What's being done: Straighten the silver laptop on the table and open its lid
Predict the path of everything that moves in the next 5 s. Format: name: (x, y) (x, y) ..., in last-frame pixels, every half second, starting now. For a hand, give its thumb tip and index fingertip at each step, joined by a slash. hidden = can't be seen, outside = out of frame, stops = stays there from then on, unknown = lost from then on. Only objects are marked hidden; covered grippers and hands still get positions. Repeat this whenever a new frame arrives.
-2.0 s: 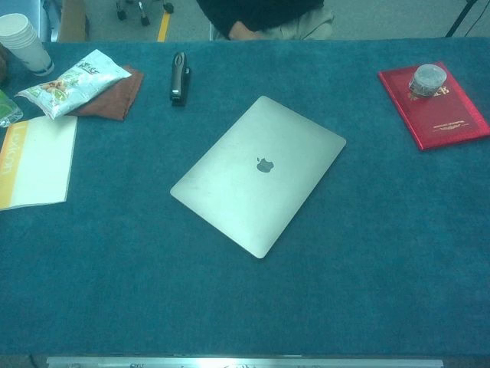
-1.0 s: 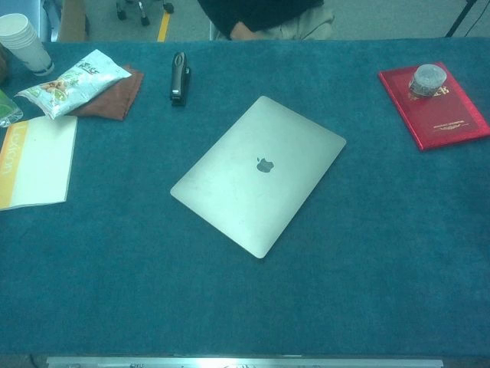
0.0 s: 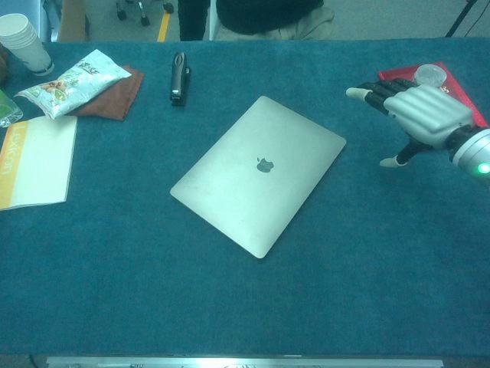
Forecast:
silver laptop: (260, 173) (260, 173) (259, 173) (255, 173) (242, 172) (227, 172) (215, 172) stops
left robot hand: outside outside outside outside outside outside outside outside outside (59, 186)/(64, 175) (73, 212)/(103, 178)
right robot hand: (381, 163)/(348, 92) (361, 159)/(330, 94) (347, 155)/(318, 92) (335, 152)/(306, 95) (319, 147)/(290, 95) (297, 138)/(268, 86) (275, 129)/(247, 77) (274, 106)/(249, 45) (323, 67)/(305, 0) (358, 54)/(343, 0) (367, 54)/(357, 0)
human hand on the right: outside (305, 36)/(315, 40) (304, 37)/(313, 41) (304, 37)/(313, 41) (304, 37)/(313, 41) (304, 37)/(313, 41) (304, 37)/(313, 41) (304, 37)/(313, 41) (303, 37)/(312, 41) (299, 39)/(306, 44) (291, 41)/(296, 49)

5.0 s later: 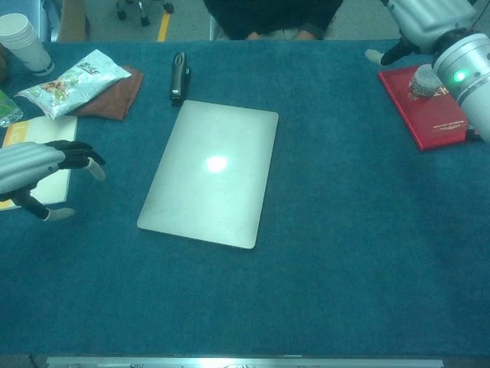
silver laptop: (213, 173) (213, 173) (213, 173) (213, 173) (213, 173) (213, 173) (213, 173) (213, 173) (218, 172) (226, 172) (235, 172)
left robot hand: (73, 212)/(103, 178) (98, 217)/(135, 173) (122, 219)/(160, 169) (132, 221)/(169, 171) (135, 221)/(172, 172) (136, 221)/(172, 172) (130, 220)/(166, 171) (134, 222)/(171, 173) (144, 224)/(182, 175) (158, 230)/(197, 180) (175, 237)/(214, 187)
right robot hand: (367, 54)/(357, 0) (372, 53)/(361, 0) (377, 51)/(368, 0) (383, 49)/(376, 0) (385, 48)/(380, 0) (384, 48)/(379, 0) (384, 46)/(379, 0) (384, 45)/(380, 0) (389, 41)/(385, 0) (399, 37)/(395, 0) (410, 34)/(407, 0)

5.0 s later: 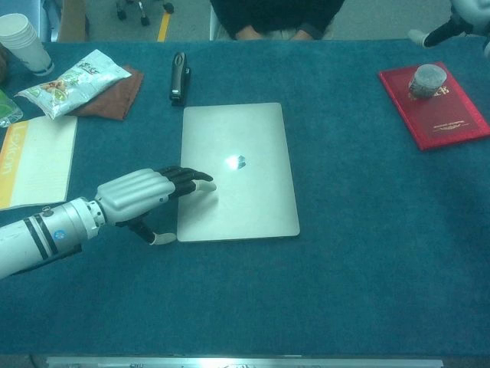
silver laptop: (235, 172) (238, 172) (238, 172) (238, 172) (238, 172) (238, 172) (238, 172) (232, 174) (224, 177) stops
left robot hand: (175, 237)/(214, 187) (166, 220)/(206, 169) (81, 167)/(112, 100) (14, 135)/(28, 57) outside outside outside outside outside outside outside
right robot hand: (410, 34)/(407, 0) (410, 42)/(400, 0) (374, 90)/(353, 5) (342, 117)/(312, 46) (318, 133)/(287, 68) (300, 129)/(272, 74) (291, 131)/(263, 77) (280, 130)/(250, 78) (267, 130)/(237, 78) (253, 123)/(224, 67) (254, 100)/(228, 33)

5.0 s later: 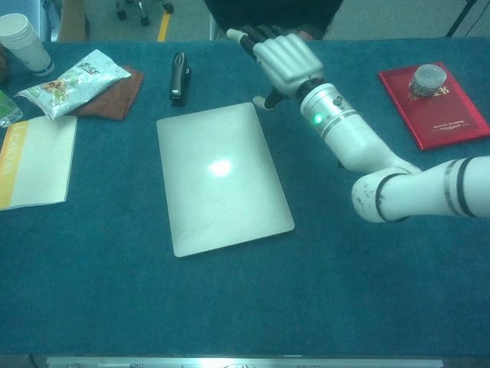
silver laptop: (220, 178) (220, 178) (220, 178) (220, 178) (220, 178) (220, 178) (221, 178) (223, 178) (225, 177) (229, 176) (234, 176)
left robot hand: outside (47, 184)/(83, 130) (89, 218)/(136, 166) (122, 231)/(168, 183) (146, 238)/(190, 192) (158, 244)/(202, 197) (168, 245)/(210, 197) (174, 245)/(216, 197) (178, 245)/(220, 196) (185, 245)/(227, 196) (200, 247)/(242, 198)
right robot hand: (254, 100)/(228, 33) (325, 56)/(307, 0) (367, 45)/(354, 0) (390, 41)/(382, 0) (403, 38)/(397, 0) (410, 35)/(407, 0) (419, 32)/(416, 0) (426, 28)/(423, 0) (428, 28)/(425, 0) (434, 25)/(432, 0) (443, 20)/(441, 0)

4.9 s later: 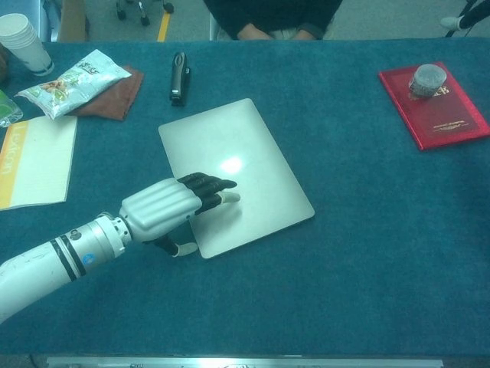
left robot hand: (196, 246)/(238, 198) (214, 250)/(256, 201) (188, 232)/(230, 184) (127, 198)/(167, 141) (79, 179)/(113, 114) (61, 173)/(90, 101) (52, 170)/(80, 97) (44, 169)/(70, 96) (32, 166)/(57, 92) (22, 160)/(43, 85) (18, 156)/(37, 80)
right robot hand: (442, 21)/(439, 0) (448, 16)/(446, 0) (436, 27)/(430, 0) (400, 53)/(387, 0) (381, 79)/(361, 0) (349, 107)/(321, 28) (329, 113)/(300, 38) (315, 124)/(284, 54) (298, 128)/(265, 62) (285, 130)/(252, 68) (276, 130)/(240, 71)

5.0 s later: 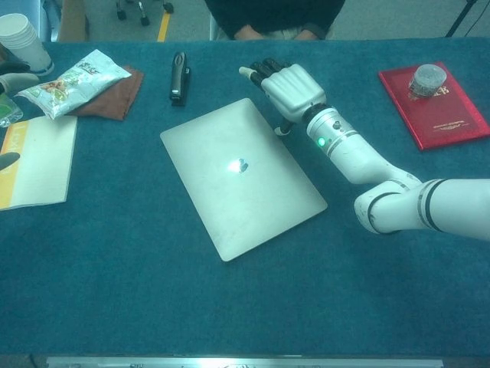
silver laptop: (240, 176) (229, 180) (224, 182) stops
left robot hand: (18, 156)/(37, 80) (12, 154)/(30, 77) (4, 152)/(19, 74) (18, 155)/(39, 78) (51, 161)/(80, 92) (68, 158)/(97, 90) (87, 165)/(122, 100) (125, 174)/(170, 120) (158, 166)/(203, 127) (179, 152)/(219, 122) (200, 143)/(234, 119)
right robot hand: (276, 130)/(240, 71) (263, 133)/(227, 72) (254, 130)/(218, 68) (272, 108)/(240, 38) (312, 82)/(287, 6) (400, 67)/(387, 0) outside outside outside outside outside

